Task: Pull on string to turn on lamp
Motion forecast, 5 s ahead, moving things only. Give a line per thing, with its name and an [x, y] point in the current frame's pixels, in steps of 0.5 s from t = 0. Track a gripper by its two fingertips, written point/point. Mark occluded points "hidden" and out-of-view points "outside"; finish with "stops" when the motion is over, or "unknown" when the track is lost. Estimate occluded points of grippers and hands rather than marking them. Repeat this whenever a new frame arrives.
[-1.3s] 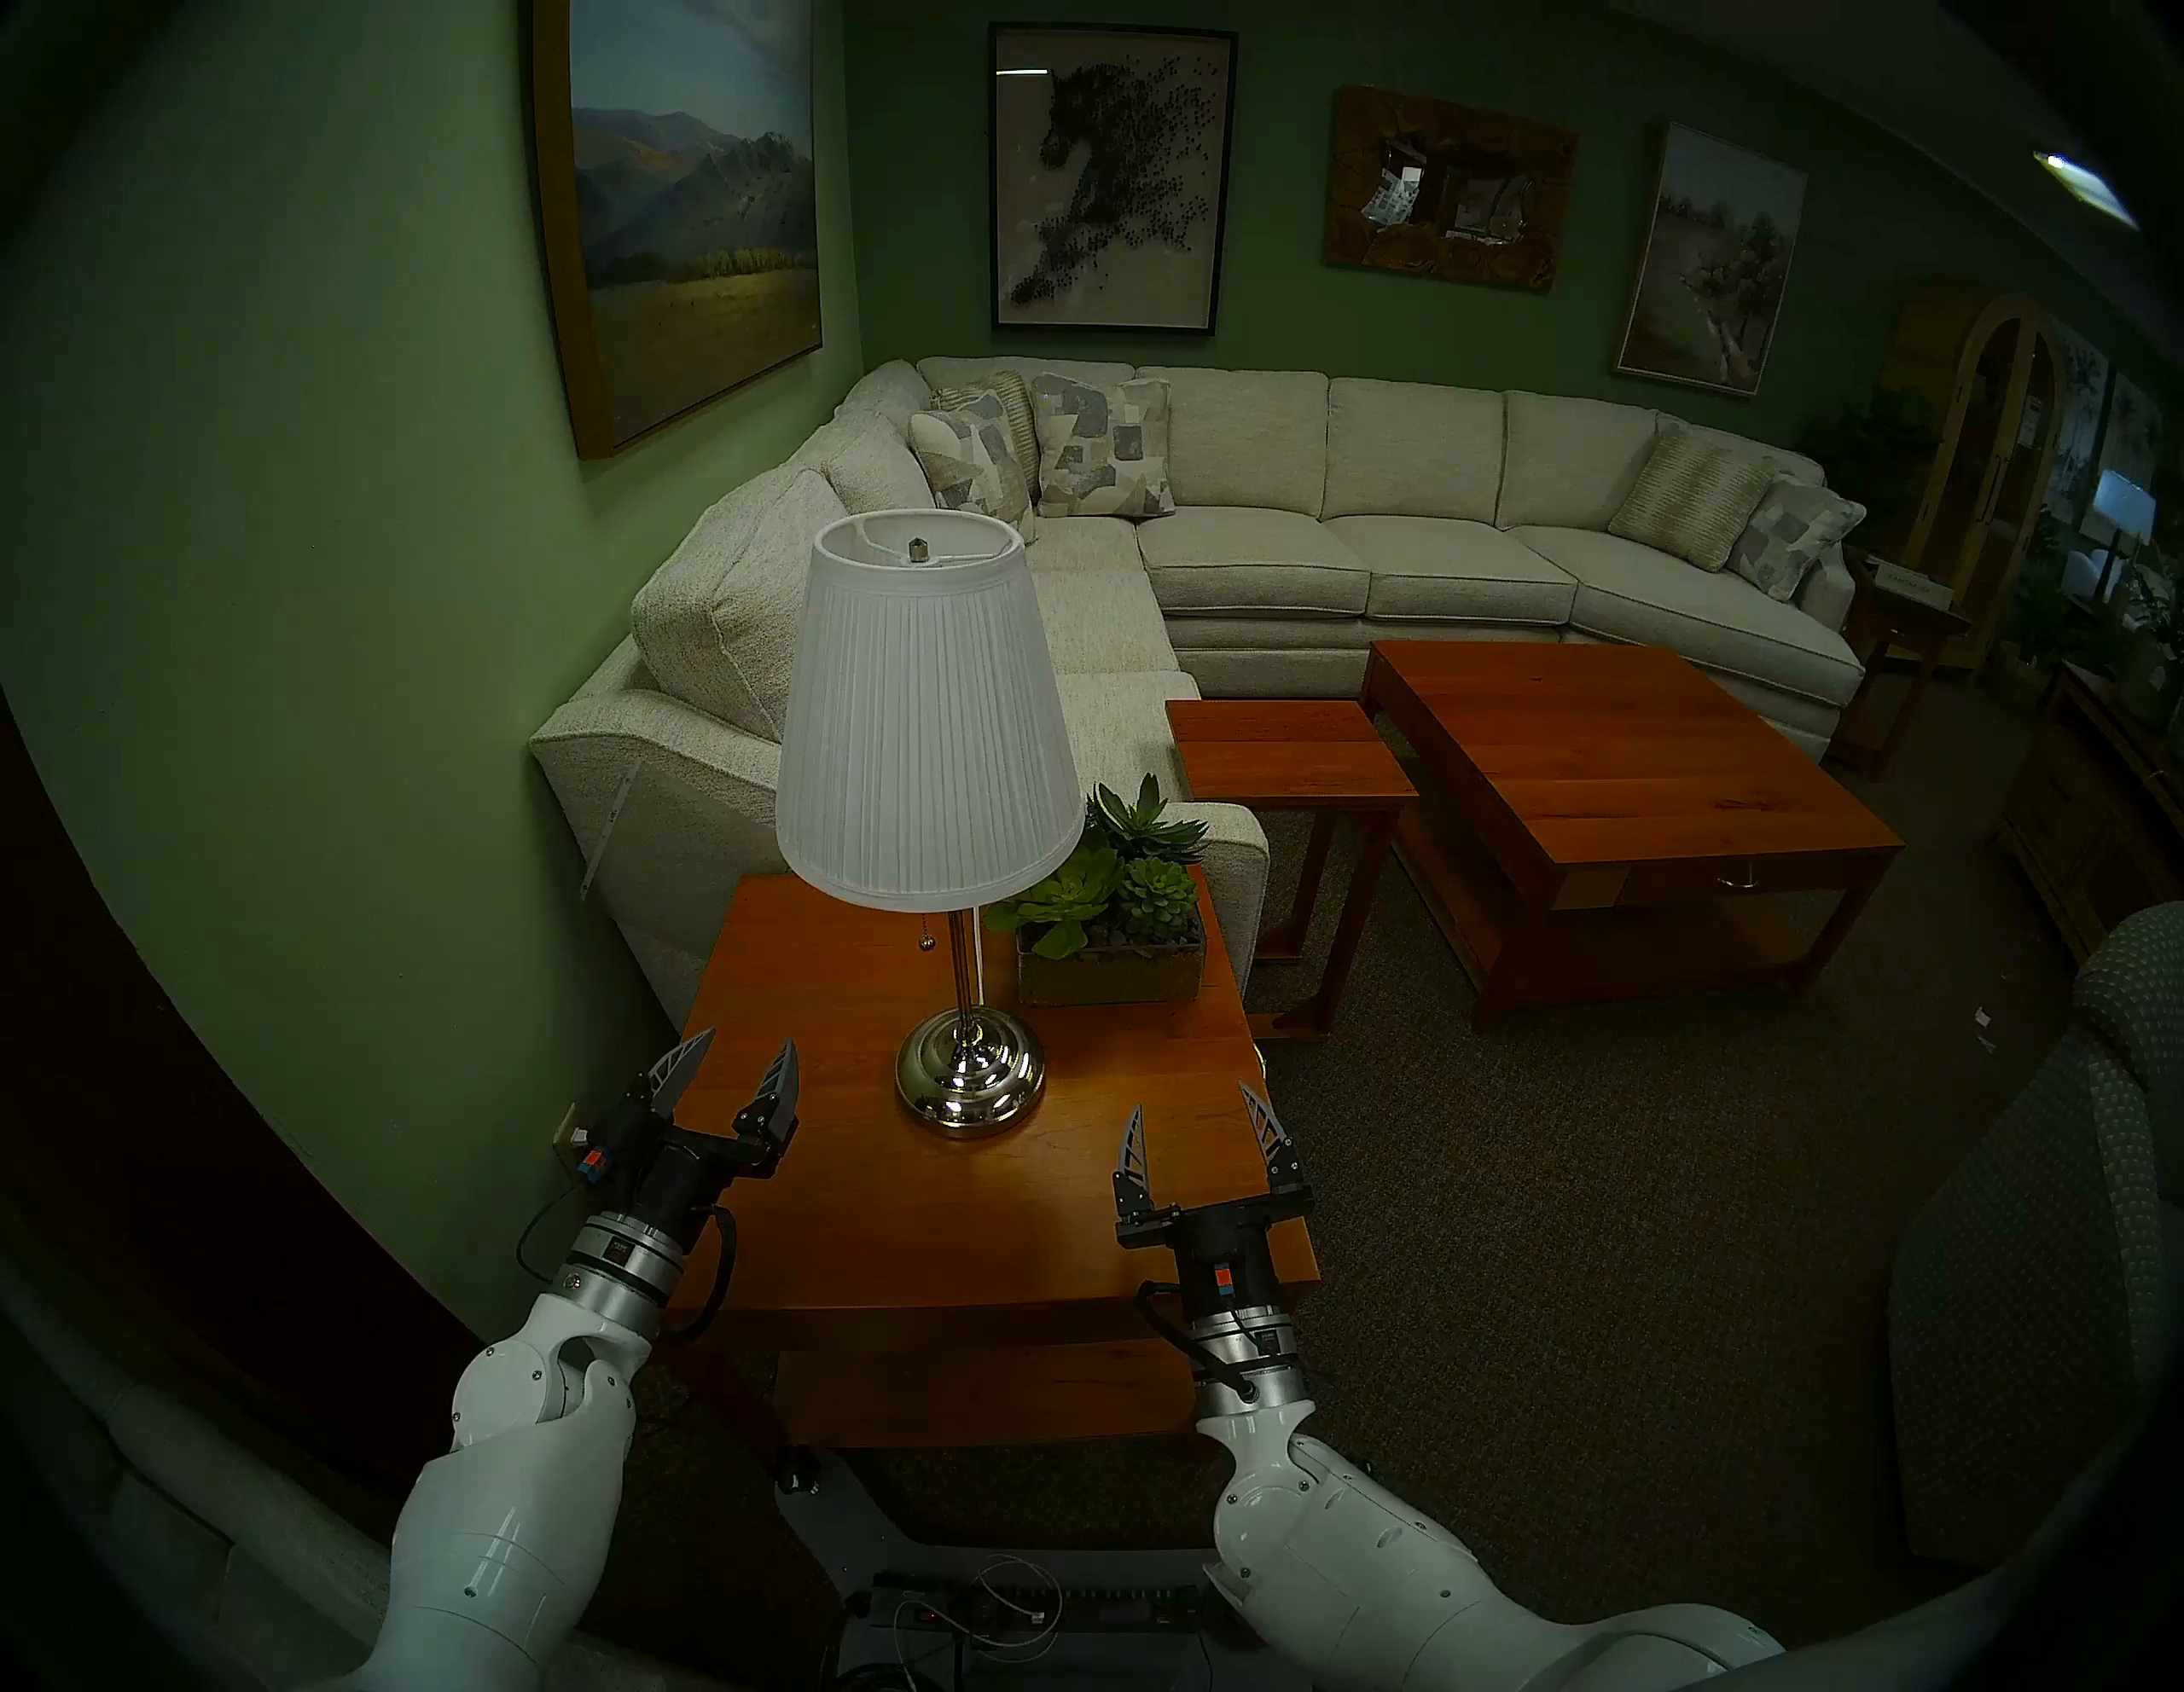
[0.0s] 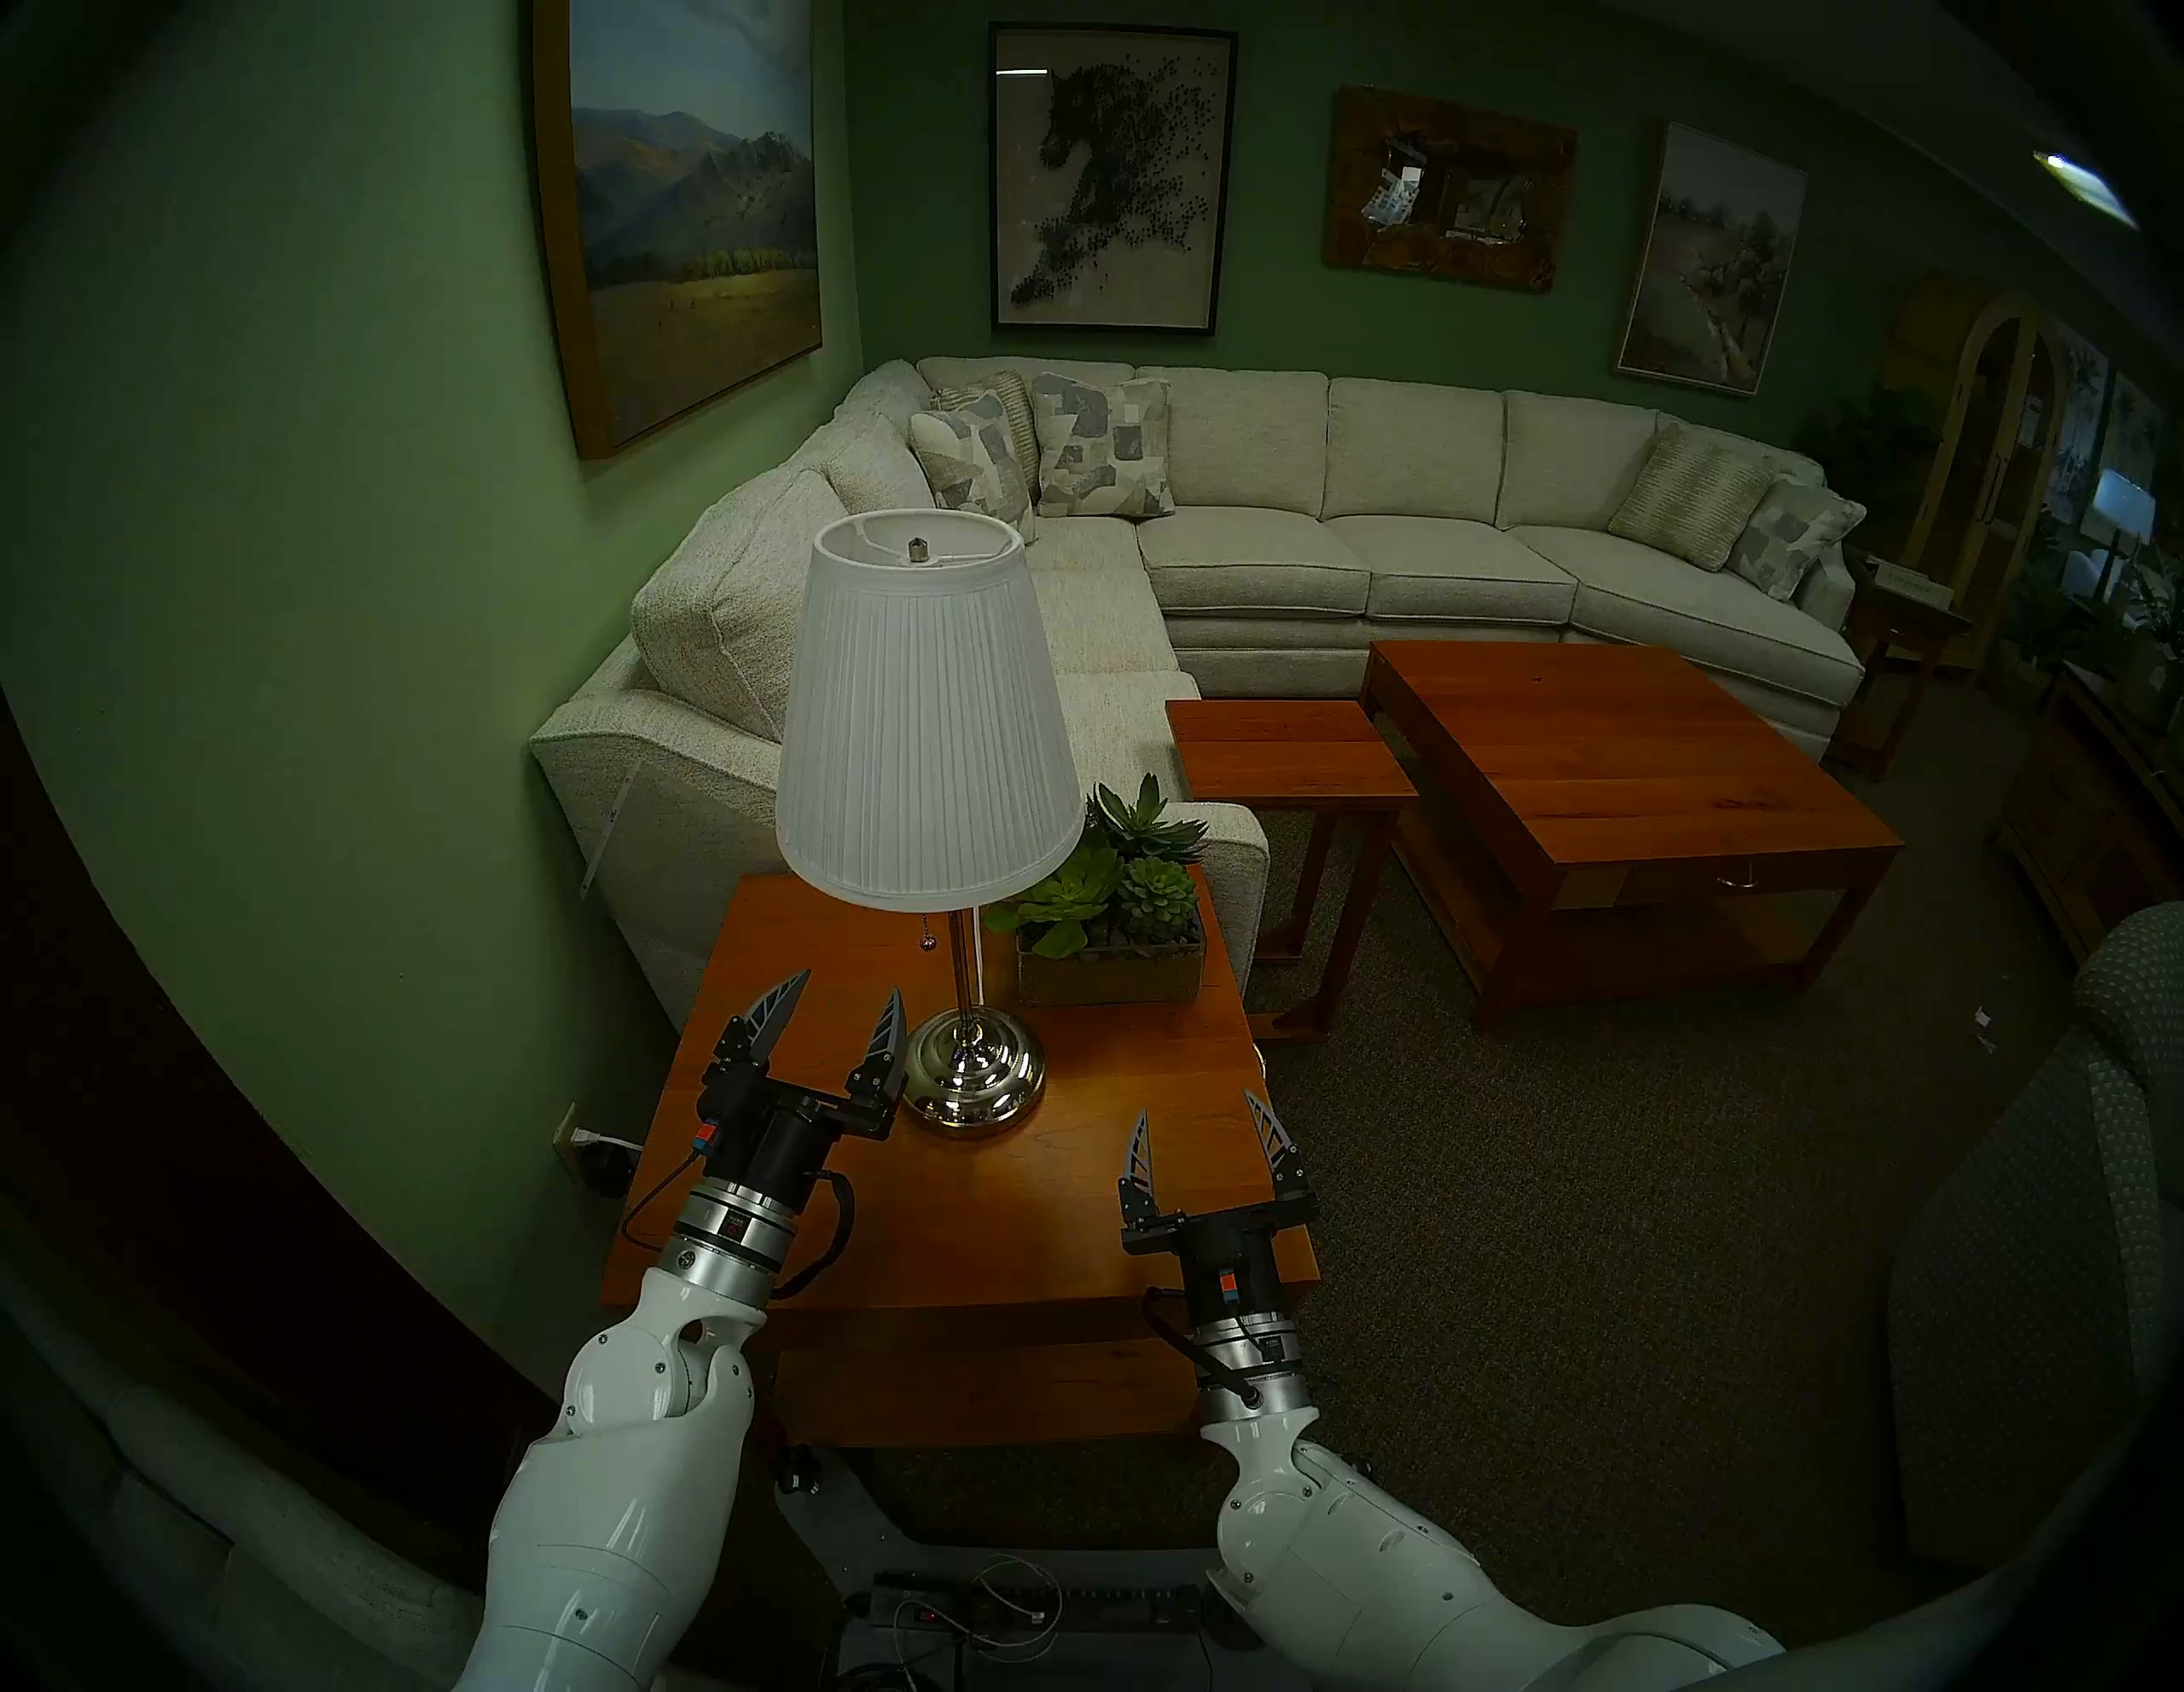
robot's left gripper: [775, 1013]/[863, 1033] [826, 994]/[916, 1015] [844, 984]/[935, 1006] [815, 944]/[907, 956] [816, 939]/[907, 948] [824, 915]/[914, 925] [868, 912]/[871, 912] [885, 921]/[888, 922] [879, 950]/[882, 950] [871, 937]/[875, 937] [858, 954]/[882, 959]

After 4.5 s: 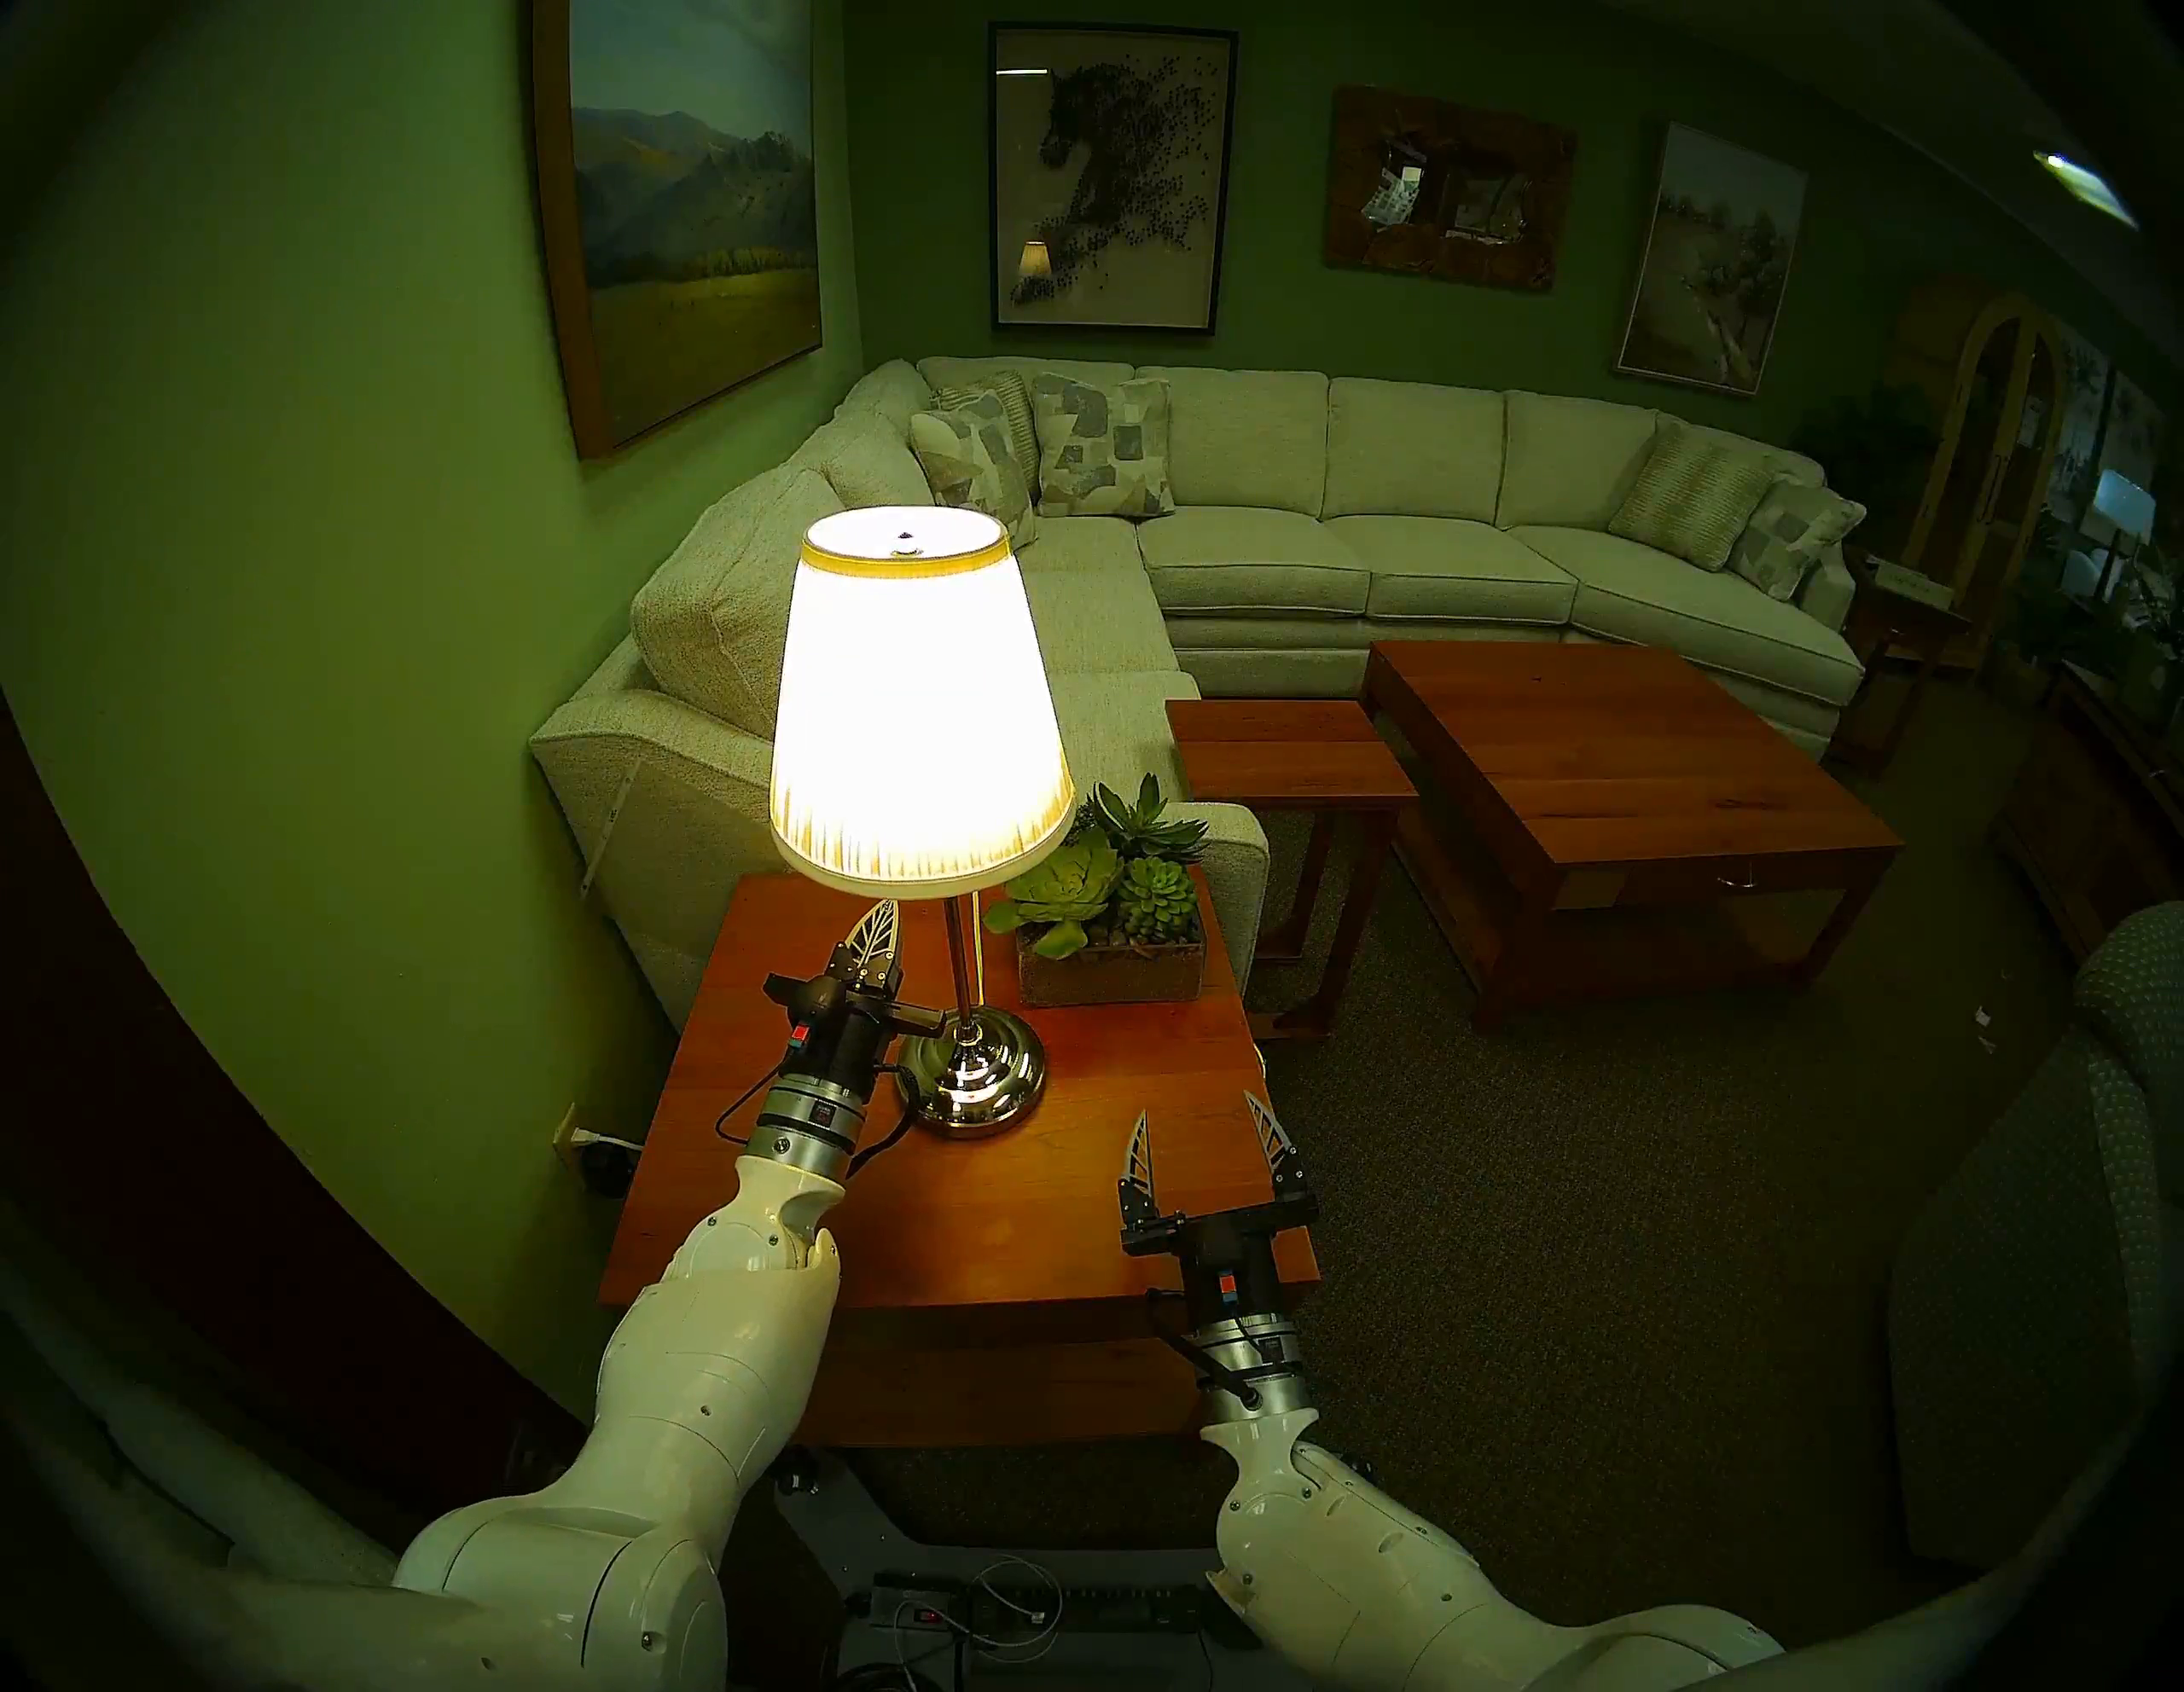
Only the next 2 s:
robot's left gripper: [871, 937]/[875, 937] [858, 954]/[882, 959] [832, 965]/[867, 974] [695, 994]/[789, 1009] [672, 1020]/[765, 1030]

